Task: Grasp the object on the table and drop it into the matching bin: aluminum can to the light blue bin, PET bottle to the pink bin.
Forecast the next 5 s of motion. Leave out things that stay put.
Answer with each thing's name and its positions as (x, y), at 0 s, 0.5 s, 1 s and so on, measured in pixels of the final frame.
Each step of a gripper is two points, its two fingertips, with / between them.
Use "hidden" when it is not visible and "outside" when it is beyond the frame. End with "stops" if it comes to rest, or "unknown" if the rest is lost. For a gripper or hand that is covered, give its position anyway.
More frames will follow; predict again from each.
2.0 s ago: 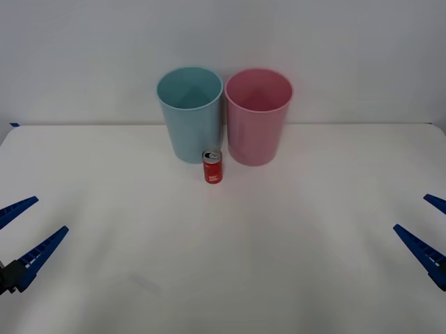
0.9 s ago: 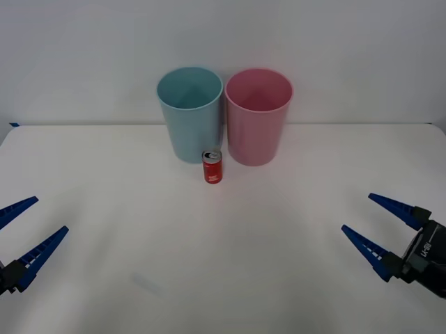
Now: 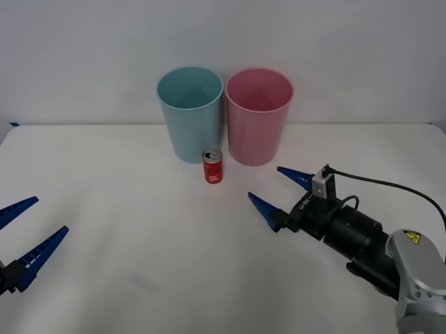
red aluminum soda can: (213, 166) (213, 166) (213, 166) (213, 166) (213, 166) (215, 166) (218, 166) (218, 164) (230, 165) (252, 167) (262, 145)
robot's right gripper: (251, 194)/(278, 171) (234, 189)/(260, 168) (217, 179)/(246, 160) (199, 173)/(228, 154) (204, 171)/(232, 152) (209, 166)/(226, 156) (214, 162)/(216, 161) (211, 161)/(213, 159) (226, 160)/(229, 158) (250, 164)/(252, 163) (261, 138)/(263, 137)

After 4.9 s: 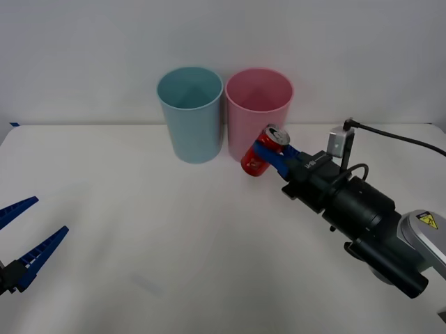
red aluminum soda can: (265, 150) (245, 109) (219, 71) (190, 45) (184, 43) (180, 42) hidden hidden hidden hidden hidden
robot's right gripper: (261, 142)/(263, 141) (250, 103)/(253, 102) (210, 58)/(213, 57) (181, 32)/(184, 32) (175, 32)/(178, 32) (171, 34)/(184, 31) (161, 38)/(200, 29) (197, 71)/(231, 56) (257, 127)/(287, 105) (300, 168)/(328, 139) (328, 202)/(355, 168)

